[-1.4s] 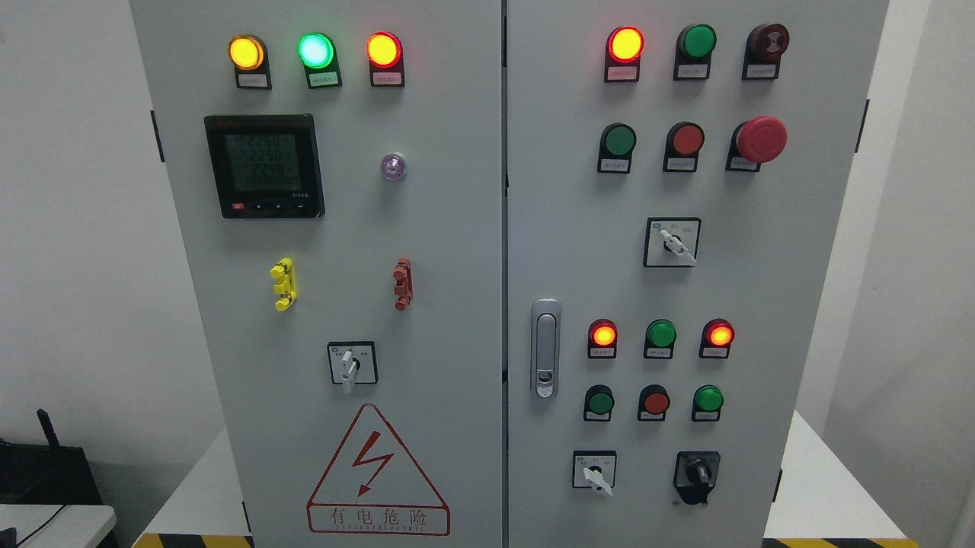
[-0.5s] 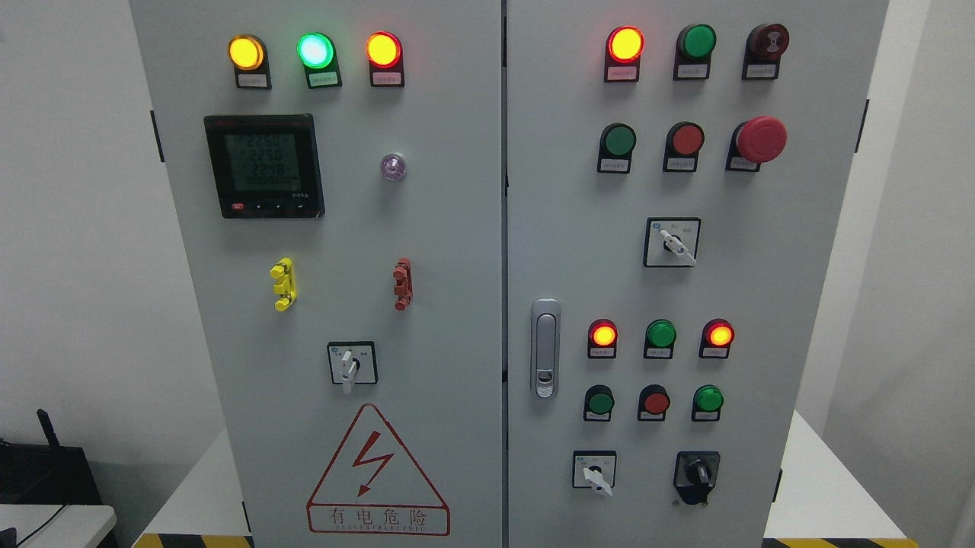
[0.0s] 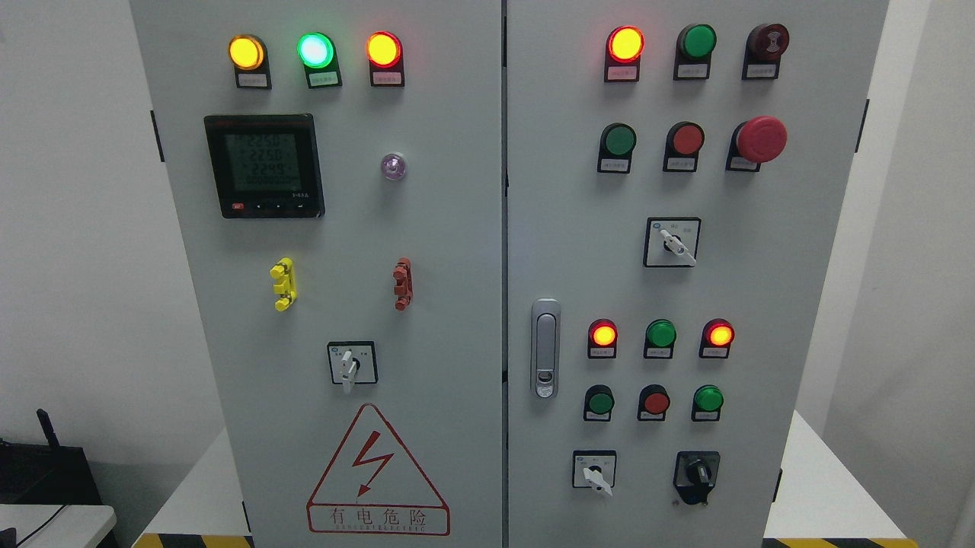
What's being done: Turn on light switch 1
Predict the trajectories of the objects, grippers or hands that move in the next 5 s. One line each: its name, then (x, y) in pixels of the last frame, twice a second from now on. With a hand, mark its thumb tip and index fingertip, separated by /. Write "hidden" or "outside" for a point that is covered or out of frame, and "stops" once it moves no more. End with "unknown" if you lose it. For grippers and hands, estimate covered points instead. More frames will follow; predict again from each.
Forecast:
robot hand: outside outside outside outside outside outside outside outside (233, 446)/(213, 454) (253, 437)/(234, 447) (287, 422)/(269, 435)

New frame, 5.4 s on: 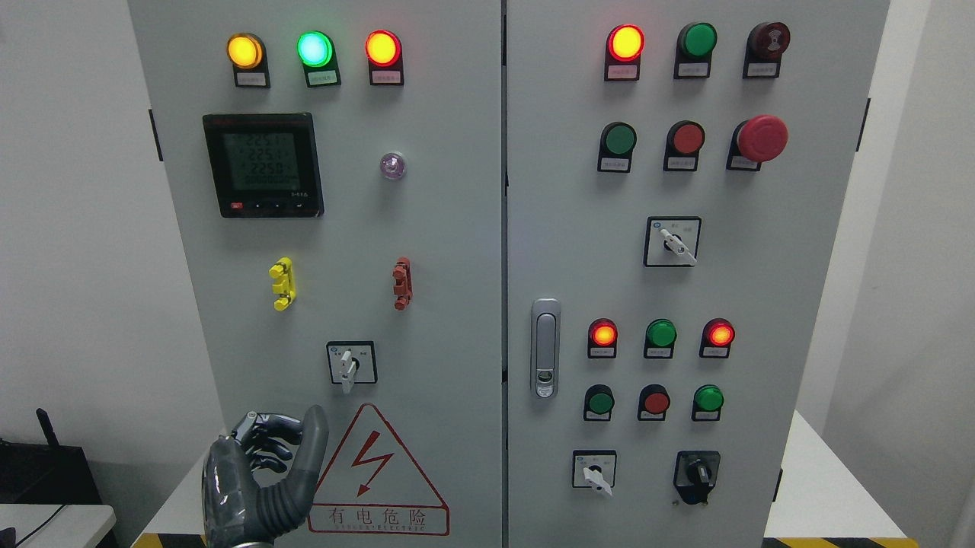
robot hand: (315, 409)/(299, 425) (328, 401)/(308, 415) (341, 395)/(317, 408) (351, 395)/(325, 405) (359, 392)/(333, 399) (360, 379)/(336, 388) (360, 371)/(336, 383) (361, 368)/(337, 382) stops

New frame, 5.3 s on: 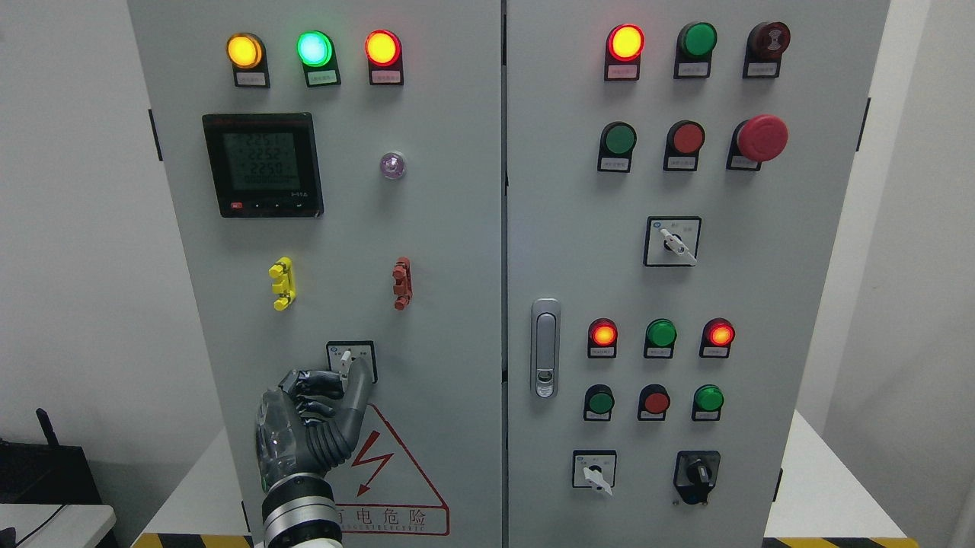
robot hand: (363, 362)/(340, 378) (358, 359)/(340, 378) (356, 359)/(341, 378) (356, 359)/(341, 379) (355, 359)/(341, 379) (353, 358)/(339, 379) (350, 358)/(338, 379) (340, 357)/(334, 380) (332, 356)/(329, 379) (336, 356)/(331, 380) (348, 352)/(335, 379)

